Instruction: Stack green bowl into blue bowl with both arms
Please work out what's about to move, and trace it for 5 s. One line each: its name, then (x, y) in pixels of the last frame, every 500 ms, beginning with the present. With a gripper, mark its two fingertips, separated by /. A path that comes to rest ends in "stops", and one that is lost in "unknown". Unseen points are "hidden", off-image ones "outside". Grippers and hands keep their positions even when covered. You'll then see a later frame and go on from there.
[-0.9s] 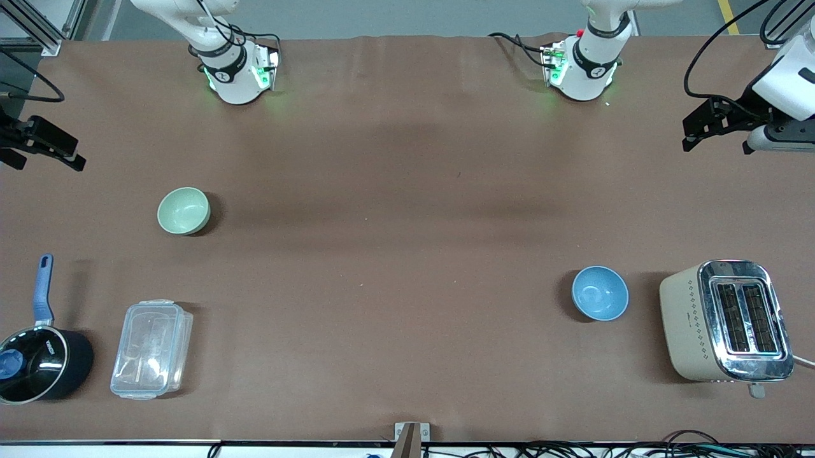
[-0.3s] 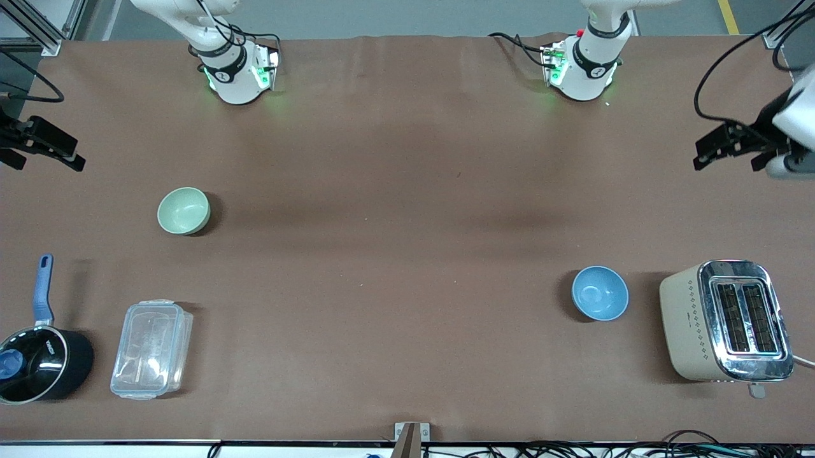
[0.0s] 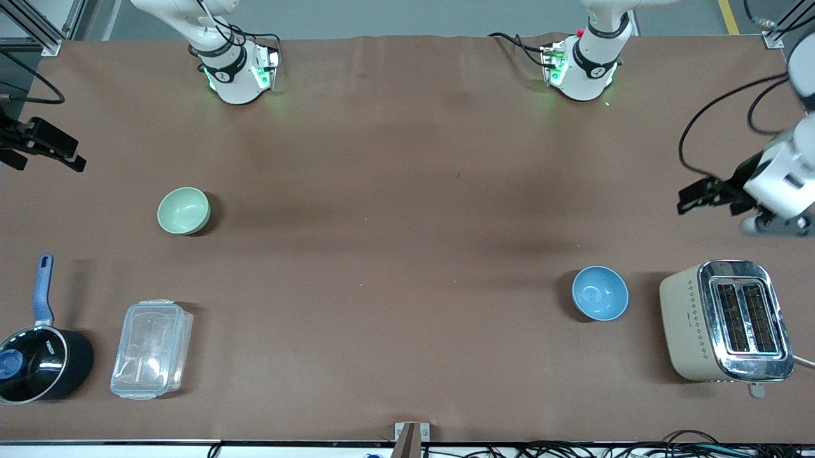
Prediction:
green bowl: (183, 211) (183, 211) (183, 211) (183, 211) (183, 211) (183, 211) (184, 211) (192, 204) (238, 203) (301, 206) (364, 217)
blue bowl: (600, 293) (600, 293) (600, 293) (600, 293) (597, 293) (560, 289) (483, 270) (415, 245) (396, 237) stops
robot's left gripper: (680, 212)/(728, 212) (644, 268)/(686, 269) (621, 286)/(657, 287) (612, 293)/(637, 294) (619, 296)/(626, 296) (597, 296)/(599, 296) (510, 273)/(511, 273) (431, 240)/(433, 240) (417, 235)/(420, 235) (419, 252)/(443, 247) (501, 272)/(539, 255)
robot's right gripper: (28, 165)/(81, 167) (43, 186)/(86, 194) (86, 211)/(119, 219) (118, 217)/(143, 221) (148, 211)/(169, 213) (161, 210)/(168, 210) (166, 210)/(167, 210) (166, 203)/(167, 203) (206, 200)/(208, 200) (278, 201)/(279, 202) (347, 205)/(349, 205)

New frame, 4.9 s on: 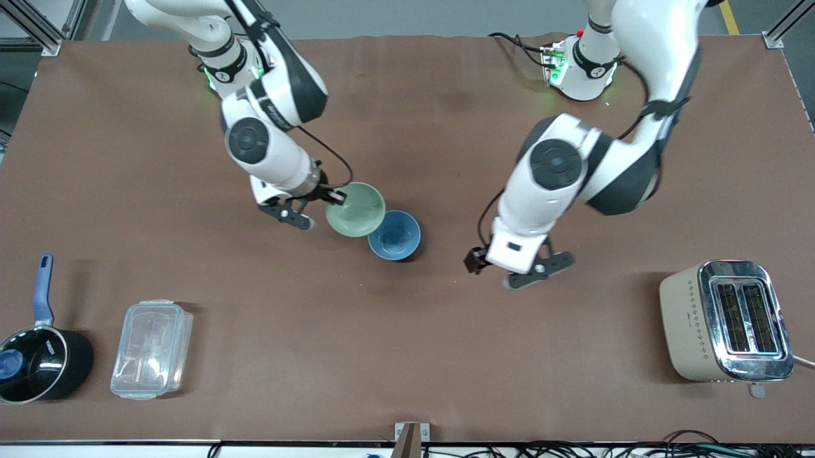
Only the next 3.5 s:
green bowl: (355, 210) (383, 233) (389, 232) stops
robot's left gripper: (473, 270)/(510, 255) (578, 264)/(621, 250) (669, 227)/(722, 221) (694, 185)/(750, 182) (689, 160)/(744, 159) (685, 155)/(739, 155) stops
robot's right gripper: (331, 200)/(333, 200) (363, 222)/(364, 223) (371, 218)/(373, 219) (372, 217)/(375, 218) (358, 211)/(380, 223) (276, 204)/(305, 218) (152, 215)/(186, 225) (60, 204)/(103, 212)

